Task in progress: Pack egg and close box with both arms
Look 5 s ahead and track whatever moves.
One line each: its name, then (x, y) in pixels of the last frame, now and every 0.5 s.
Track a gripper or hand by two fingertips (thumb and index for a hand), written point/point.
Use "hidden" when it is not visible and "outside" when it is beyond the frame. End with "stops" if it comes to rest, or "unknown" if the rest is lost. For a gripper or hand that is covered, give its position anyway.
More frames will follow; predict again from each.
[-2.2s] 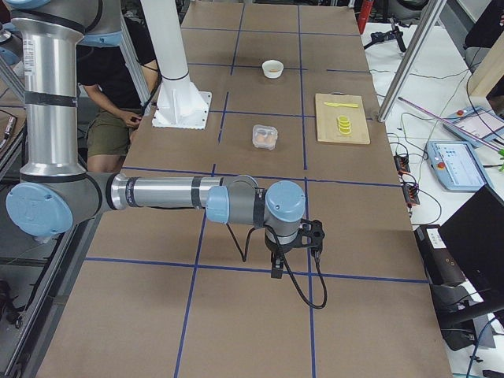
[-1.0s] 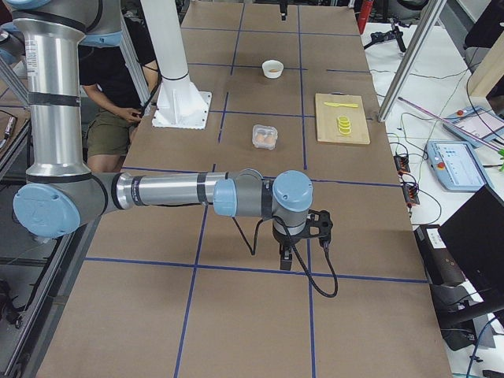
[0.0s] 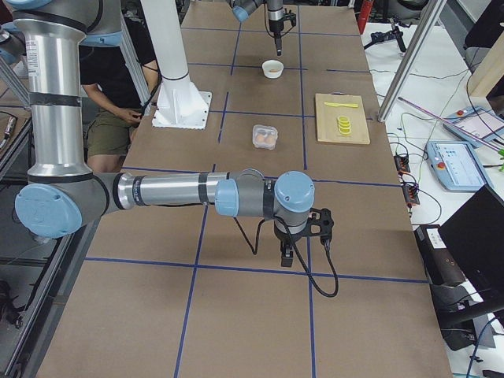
brown egg: (272, 71) (272, 71) (272, 71) (272, 71) (272, 71) (272, 71) (272, 71) (272, 70) (273, 70) (276, 62) (280, 57)
human hand on the left: (140, 115)/(139, 123) (134, 123)/(133, 130) (129, 132)/(128, 138) (127, 138)/(125, 145) stops
robot's left gripper: (278, 48)/(279, 56) (274, 57)/(275, 66) (274, 59)/(275, 68) (272, 63)/(274, 71) (272, 64)/(274, 73) (272, 66)/(273, 74) (272, 67)/(273, 75) (272, 68)/(273, 75) (273, 69)/(274, 75) (274, 65)/(275, 70) (281, 55)/(282, 59)

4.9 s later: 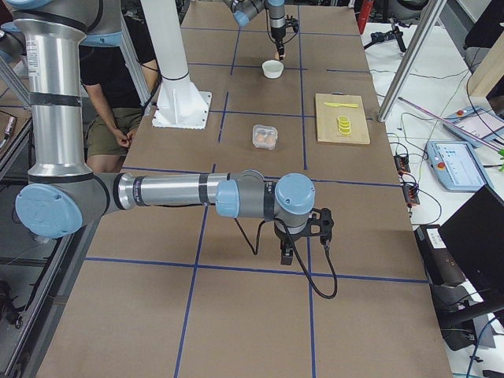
brown egg: (280, 56) (285, 62) (279, 84) (271, 108) (267, 125) (266, 131) (266, 131) (266, 131) hidden hidden hidden
robot's left gripper: (280, 55)/(281, 60) (286, 63)/(287, 66) (277, 95)/(277, 97) (269, 120)/(267, 121) (269, 125)/(267, 127) (269, 123)/(266, 125) (276, 114)/(274, 117) (282, 88)/(280, 92) (299, 52)/(298, 58) (313, 22)/(310, 30) (317, 10)/(312, 19)
robot's right gripper: (287, 229)/(285, 257) (287, 226)/(286, 255) (288, 224)/(287, 253) (288, 224)/(287, 253) (288, 223)/(287, 252) (288, 223)/(287, 251) (294, 210)/(293, 238) (299, 176)/(297, 200) (284, 164)/(283, 177) (266, 157)/(266, 157) (263, 137)/(263, 137)

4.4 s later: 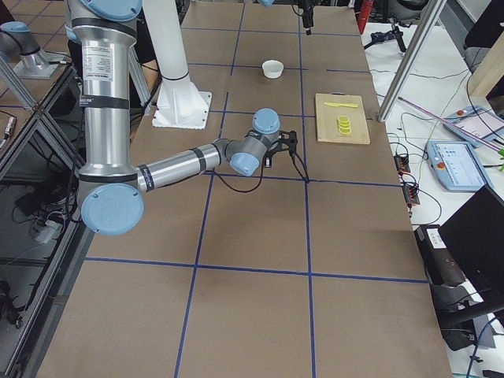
robot's left gripper: (311, 26)/(309, 34) (316, 12)/(312, 21) (316, 9)/(311, 18) (314, 6)/(310, 15) outside/(305, 6) outside outside outside stops
robot's right gripper: (269, 160)/(269, 160) (263, 143)/(263, 143) (266, 118)/(266, 118) (271, 106)/(271, 106) (291, 110)/(290, 121) (296, 143)/(300, 162) (288, 194)/(294, 218) (276, 237)/(280, 265) (268, 250)/(271, 279) stops

